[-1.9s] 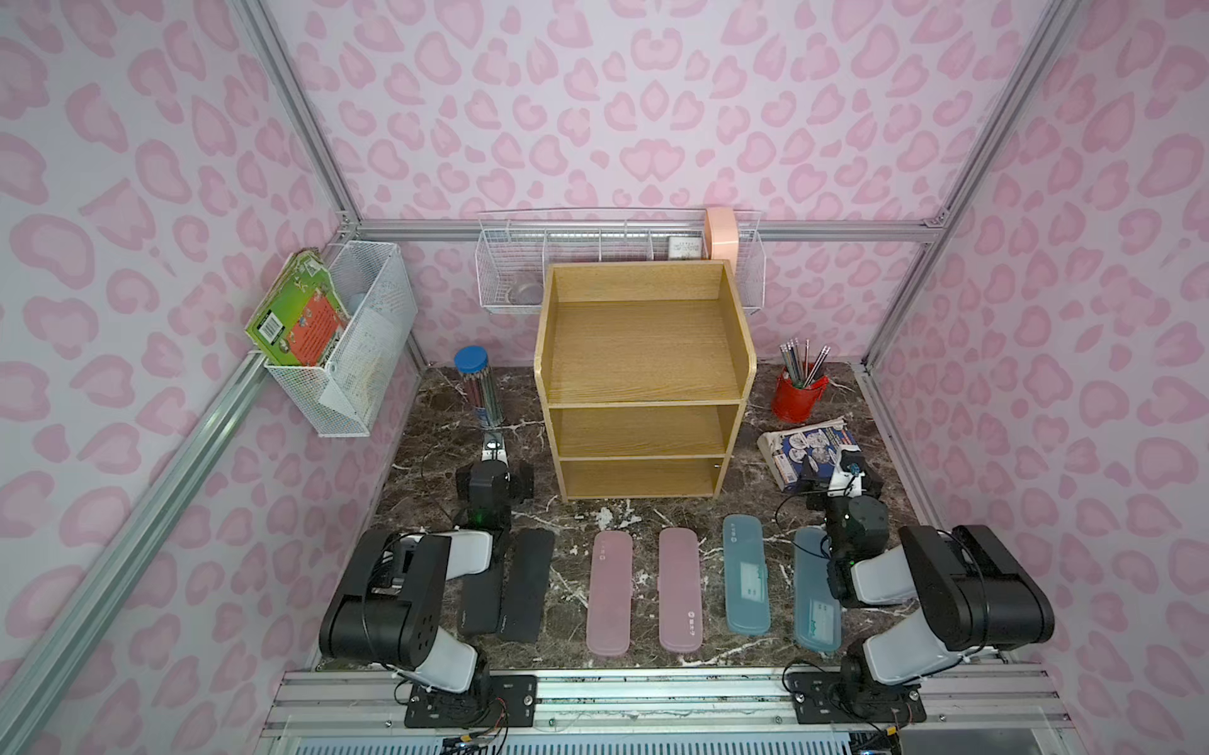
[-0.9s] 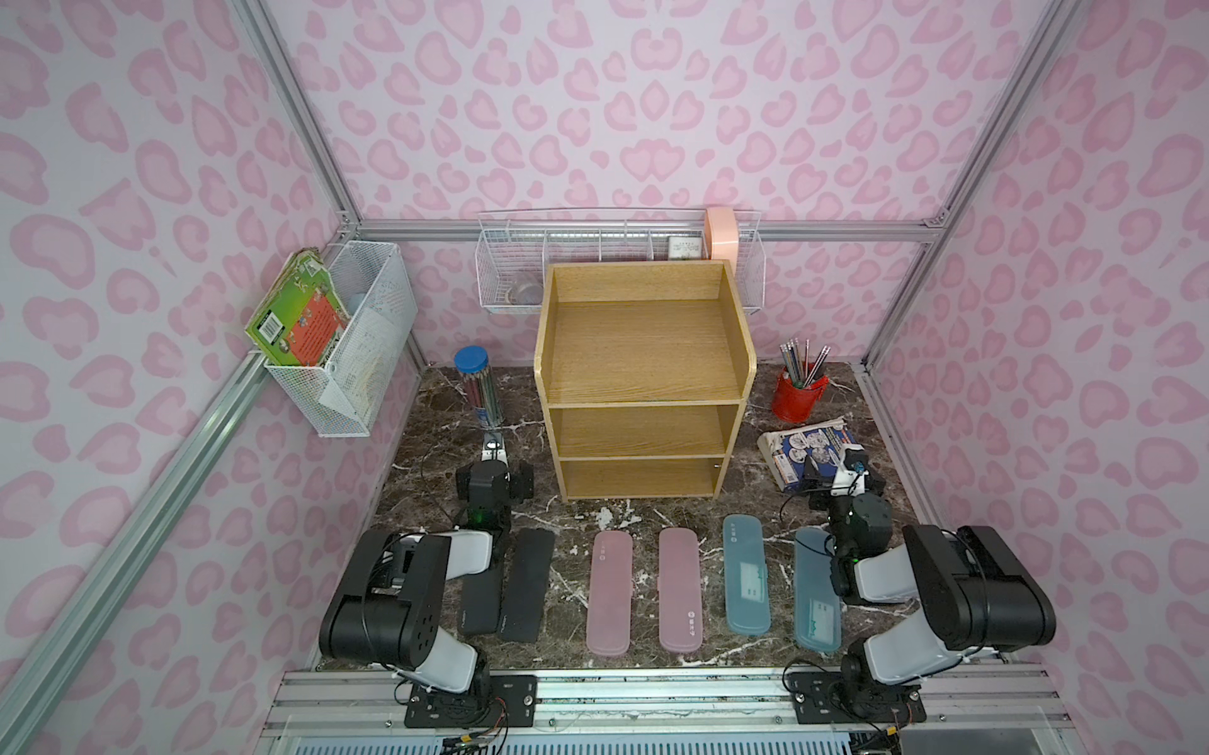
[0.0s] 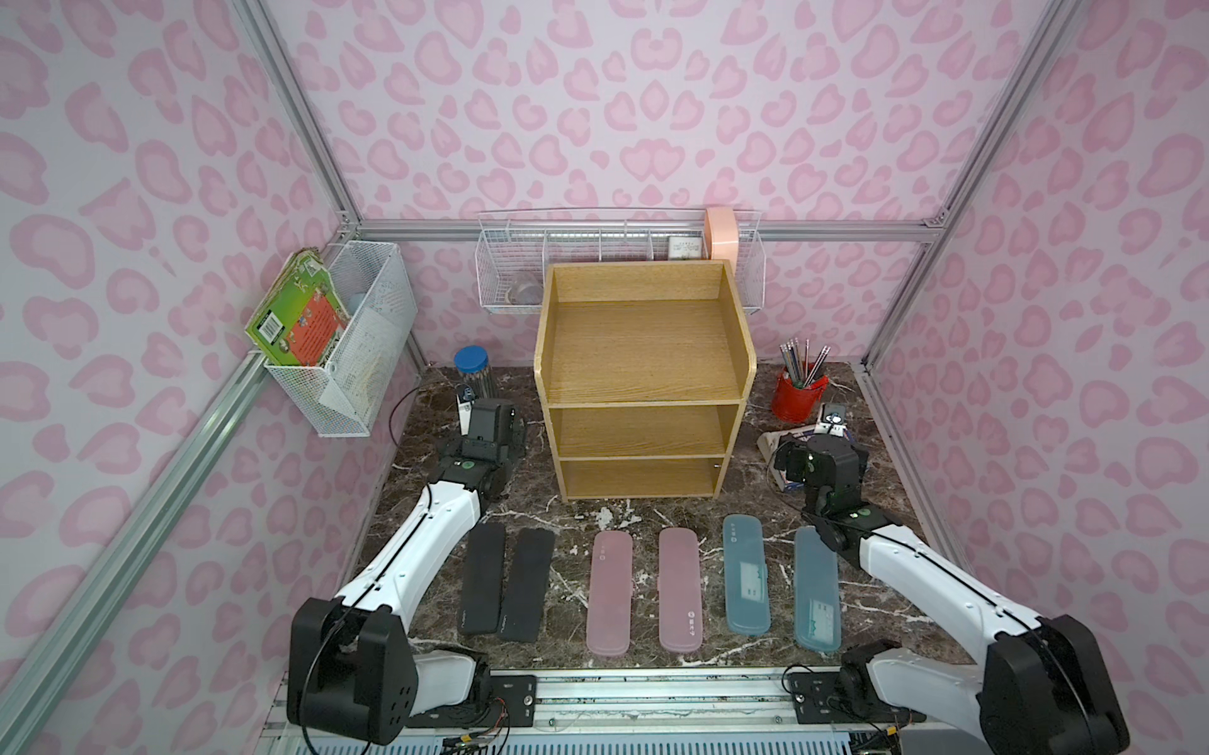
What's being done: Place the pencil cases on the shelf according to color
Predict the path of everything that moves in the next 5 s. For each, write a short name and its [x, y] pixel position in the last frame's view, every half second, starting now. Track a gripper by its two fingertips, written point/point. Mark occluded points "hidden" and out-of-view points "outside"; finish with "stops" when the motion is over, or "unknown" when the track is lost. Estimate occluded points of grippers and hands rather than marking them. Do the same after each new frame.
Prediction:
light blue pencil case: [816, 591] [816, 591] [816, 591] [816, 591] [816, 591] [816, 591] [816, 591] [816, 591] [812, 586] [798, 578] [782, 570]
left gripper: [453, 432]/[523, 428] [468, 461]/[533, 462] [482, 491]/[542, 496] [483, 496]/[543, 502] [484, 501]/[545, 508] [486, 506]/[546, 513] [492, 506]/[552, 513] [495, 504]/[555, 513] [500, 503]/[560, 513] [505, 502]/[564, 513] [512, 501]/[569, 513]
right gripper: [784, 447]/[859, 453] [763, 501]/[830, 495] [742, 555]/[801, 536] [743, 556]/[800, 536] [744, 557]/[800, 536] [744, 559]/[799, 536] [774, 561]/[829, 542] [745, 541]/[798, 522] [761, 552]/[813, 536] [767, 555]/[820, 541] [745, 552]/[800, 536]

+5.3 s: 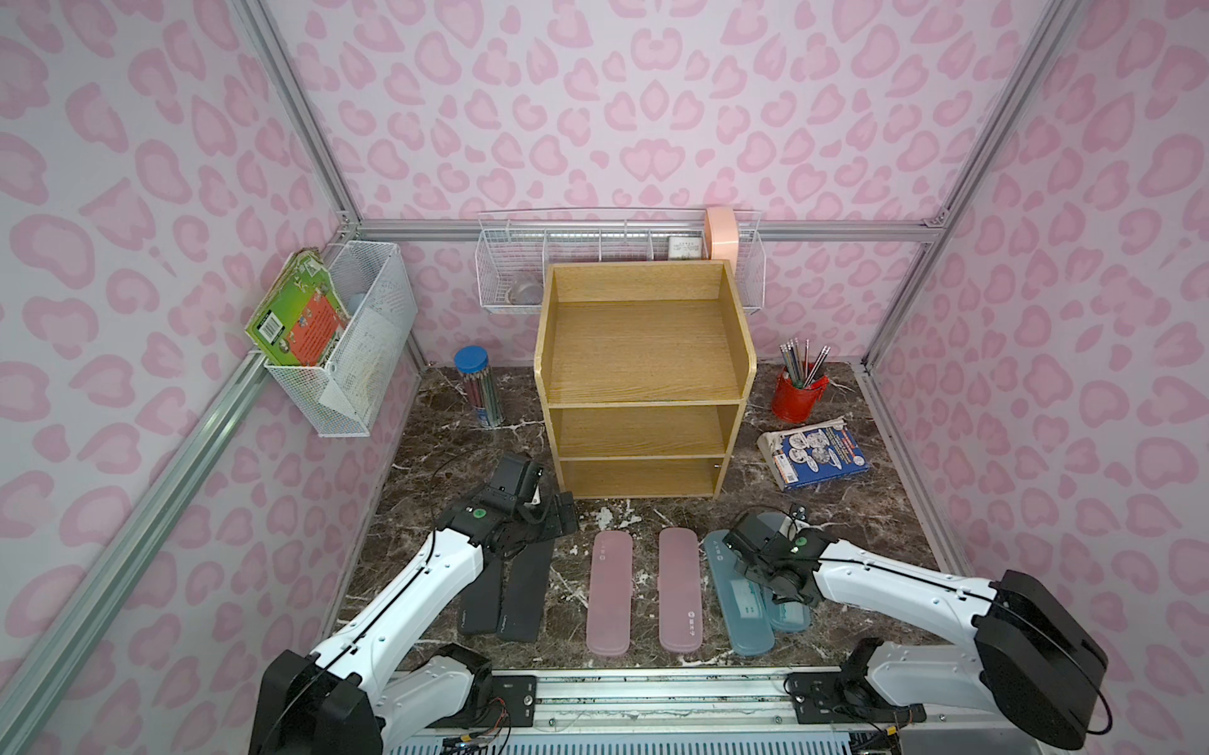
light blue pencil case: [782, 570] [788, 576] [787, 568] [772, 535] [738, 506] [711, 431] [697, 328] [686, 327] [686, 347] stops
left gripper: [520, 498]/[574, 512] [525, 498]/[580, 513] [525, 495]/[580, 510] [522, 485]/[578, 499] [513, 482]/[571, 496] [507, 481]/[566, 496] [505, 477]/[565, 492] [506, 477]/[567, 491] [506, 483]/[566, 496] [504, 497]/[563, 510] [504, 502]/[563, 515]
right gripper: [739, 566]/[795, 547] [758, 585]/[813, 576] [760, 577]/[814, 577] [747, 549]/[799, 550] [715, 528]/[766, 526] [689, 457]/[741, 455] [673, 353]/[725, 352] [661, 343]/[718, 340] [663, 391]/[734, 387] [695, 534]/[760, 528] [702, 595]/[762, 589]

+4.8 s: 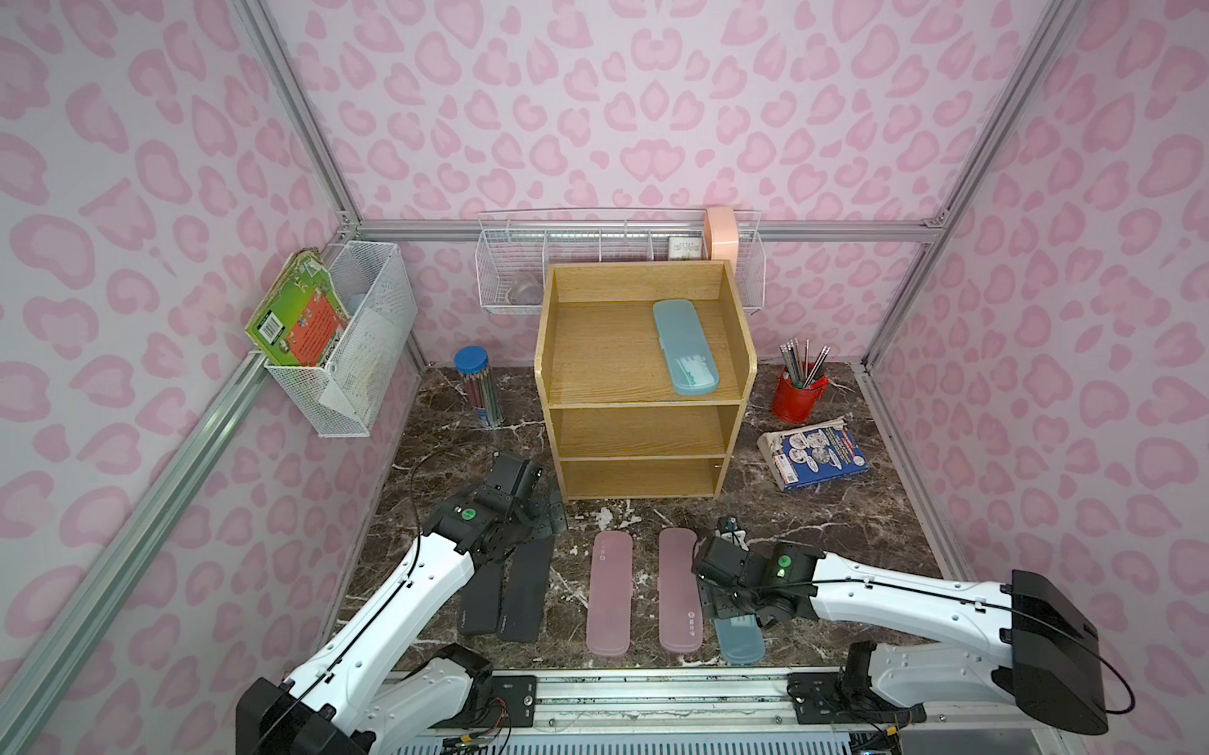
light blue pencil case: [731, 600] [731, 600] [729, 589] [688, 542] [654, 442] [635, 323] [629, 349] stops
right gripper: [701, 585]/[761, 579] [705, 610]/[763, 604] [707, 608]/[758, 604] [671, 576]/[722, 564] [636, 482]/[689, 475] [612, 355]/[665, 351] [604, 355]/[673, 351] [625, 459]/[697, 451] [642, 558]/[707, 553] [651, 593]/[711, 589] [667, 599]/[722, 593]

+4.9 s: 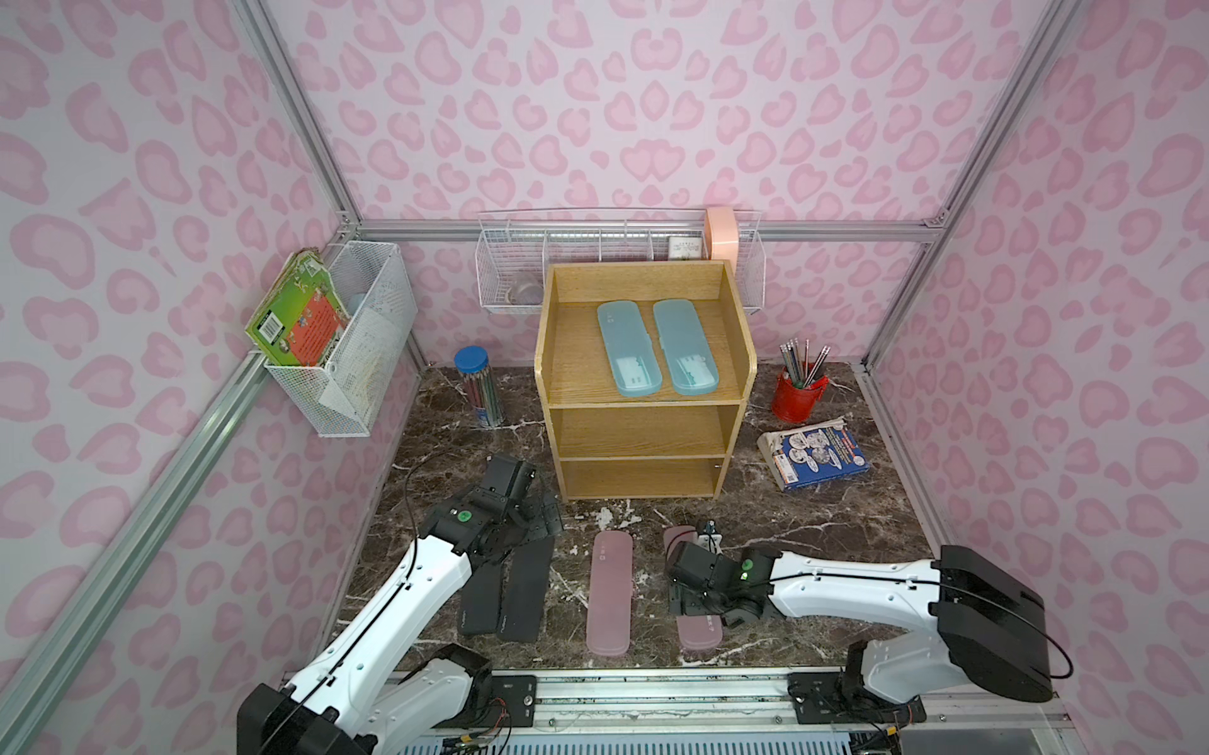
pink pencil case: [691, 587] [691, 589] [688, 588] [682, 574] [682, 516] [679, 457] [677, 451] [676, 451] [678, 439] [680, 427] [680, 425]
right gripper: [669, 596]/[722, 591] [662, 608]/[722, 602] [662, 622]/[717, 618] [656, 606]/[711, 603] [655, 551]/[708, 550] [654, 481]/[704, 481] [652, 480]/[713, 478] [670, 527]/[723, 522] [670, 514]/[701, 508] [670, 496]/[697, 490] [649, 540]/[703, 535]

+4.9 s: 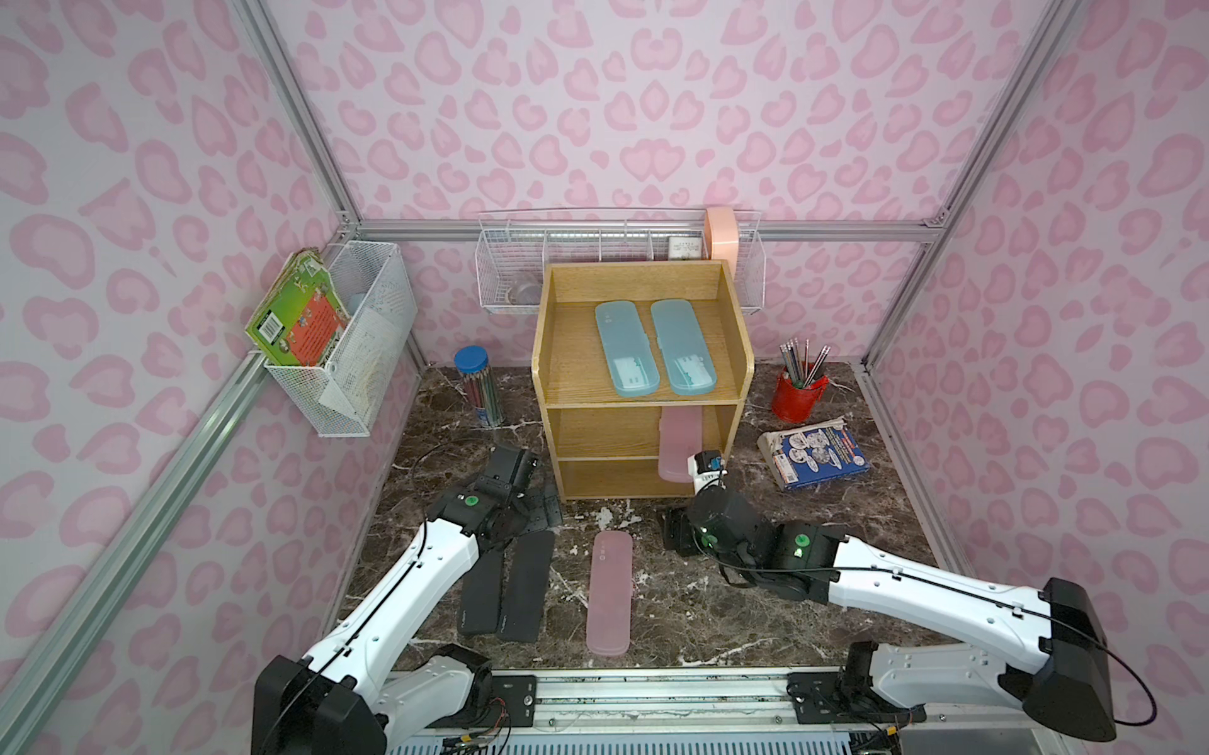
pink pencil case: [610, 593] [610, 593] [616, 590] [631, 585] [631, 585] [631, 585] [627, 573] [618, 516] [608, 445] [601, 438] [601, 438]
right gripper: [663, 525]/[716, 519] [609, 581]/[667, 578] [584, 619]/[644, 614] [612, 622]/[667, 610] [614, 627]/[671, 615] [619, 625]/[672, 612] [609, 622]/[662, 610] [596, 562]/[650, 553] [581, 477]/[634, 474] [577, 490]/[632, 485] [589, 515]/[631, 508]

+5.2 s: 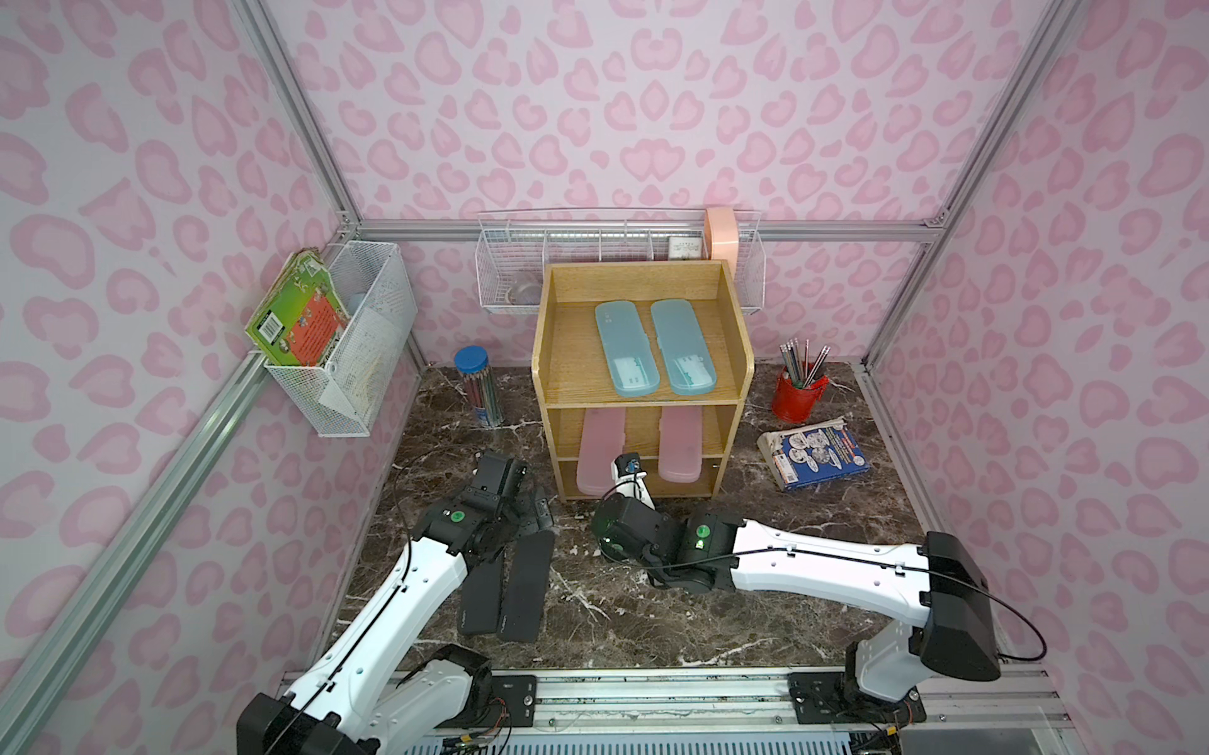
black pencil case: [527, 585] [527, 585] [527, 585] [527, 585] [527, 585] [530, 584] [568, 572] [583, 565] [587, 561] [592, 556] [596, 550]
left gripper: [491, 495]/[552, 508] [487, 498]/[548, 512] [485, 509]/[545, 522] [476, 514]/[537, 524] [452, 510]/[514, 516] [435, 521]/[499, 521] [436, 519]/[500, 521] [443, 521]/[507, 524] [461, 521]/[524, 529] [468, 516]/[529, 526] [470, 512]/[530, 522]
right gripper: [597, 527]/[627, 519] [593, 485]/[620, 479] [587, 533]/[630, 524] [571, 584]/[626, 572] [534, 597]/[590, 591] [503, 600]/[555, 599] [559, 595]/[602, 578] [595, 600]/[630, 574] [614, 599]/[640, 568] [625, 591]/[647, 557] [632, 581]/[649, 547]

